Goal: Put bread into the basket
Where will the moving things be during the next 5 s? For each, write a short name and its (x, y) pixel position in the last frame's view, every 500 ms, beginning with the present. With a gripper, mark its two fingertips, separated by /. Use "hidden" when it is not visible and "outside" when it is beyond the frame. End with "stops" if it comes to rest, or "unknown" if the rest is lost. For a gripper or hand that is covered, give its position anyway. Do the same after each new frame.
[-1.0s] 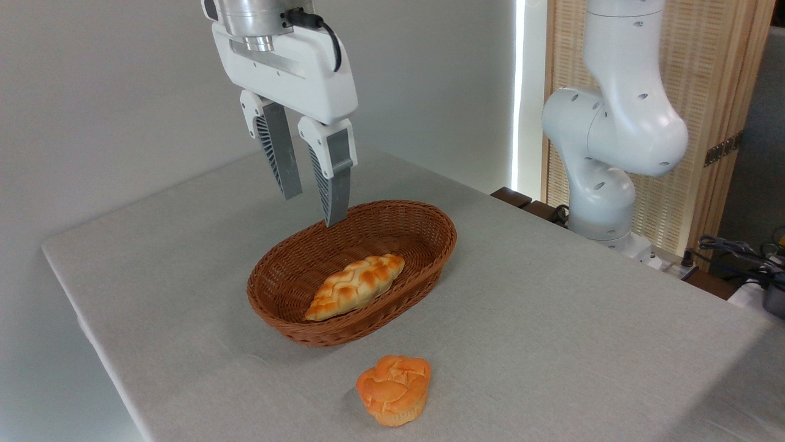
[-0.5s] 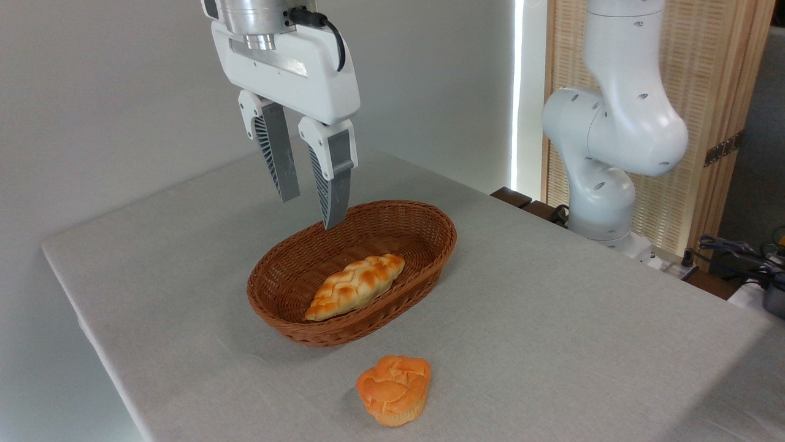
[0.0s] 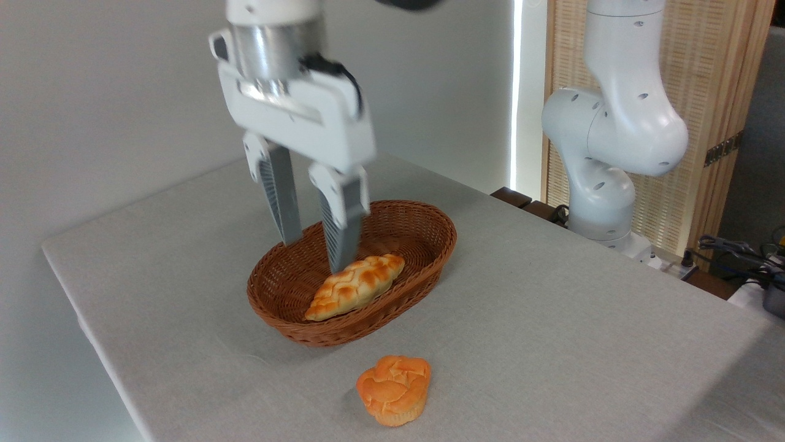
round orange bun: (394, 390) (394, 390) (394, 390) (394, 390) (394, 390) (394, 391) (384, 343) (388, 306) (397, 276) (406, 246) (415, 250)
robot gripper: (292, 242)/(341, 270) (374, 330)/(434, 362) (373, 352)/(430, 388) (374, 359)/(430, 393) (377, 364)/(427, 394) (388, 368)/(414, 382) (381, 317)/(403, 329) (382, 281)/(405, 296) (387, 252)/(409, 269) (391, 223)/(413, 243) (363, 206)/(397, 239)

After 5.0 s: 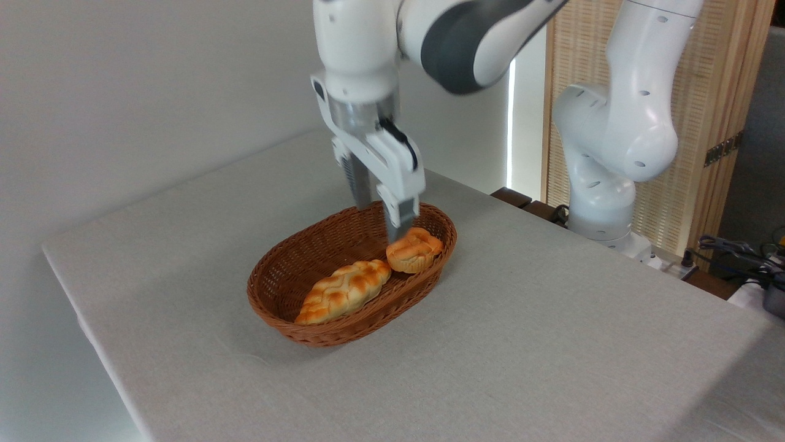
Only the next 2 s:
robot gripper: (363, 206)/(397, 239) (299, 177)/(335, 214) (286, 182)/(323, 217) (289, 186)/(325, 220) (291, 190)/(328, 223)

